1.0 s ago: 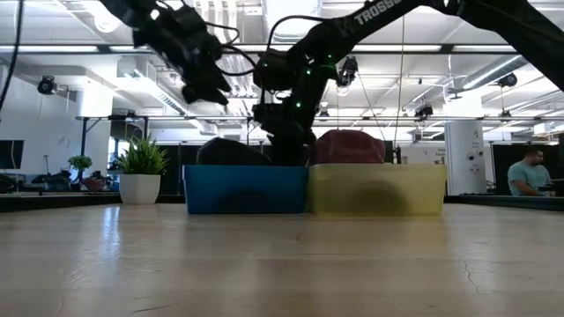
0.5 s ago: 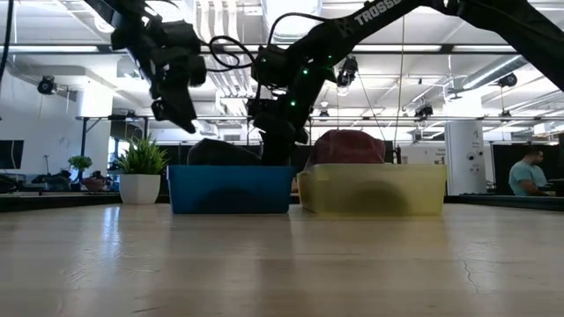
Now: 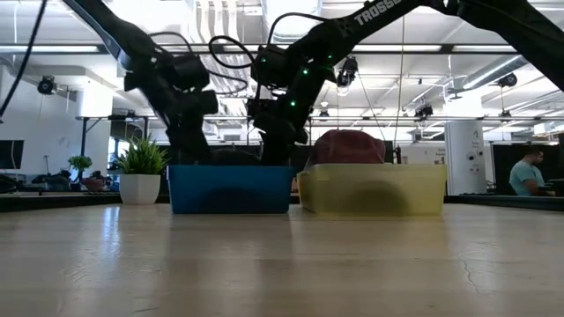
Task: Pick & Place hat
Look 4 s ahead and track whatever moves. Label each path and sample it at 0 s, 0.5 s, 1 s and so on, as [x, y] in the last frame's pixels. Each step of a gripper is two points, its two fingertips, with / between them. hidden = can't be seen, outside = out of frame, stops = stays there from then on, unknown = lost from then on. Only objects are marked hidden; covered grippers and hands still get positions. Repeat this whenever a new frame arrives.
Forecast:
robot's left gripper: [210, 166]/[211, 159] [203, 135]/[204, 129] [200, 75]/[207, 55] [188, 22]/outside outside outside [152, 33]/outside [146, 51]/[128, 19] [153, 83]/[140, 55]
robot's right gripper: [263, 172]/[269, 171] [267, 166]/[273, 166] [272, 90]/[276, 97] [341, 15]/[331, 37] outside outside [421, 19]/[410, 50] [432, 60]/[421, 87] [441, 98]/[430, 120]

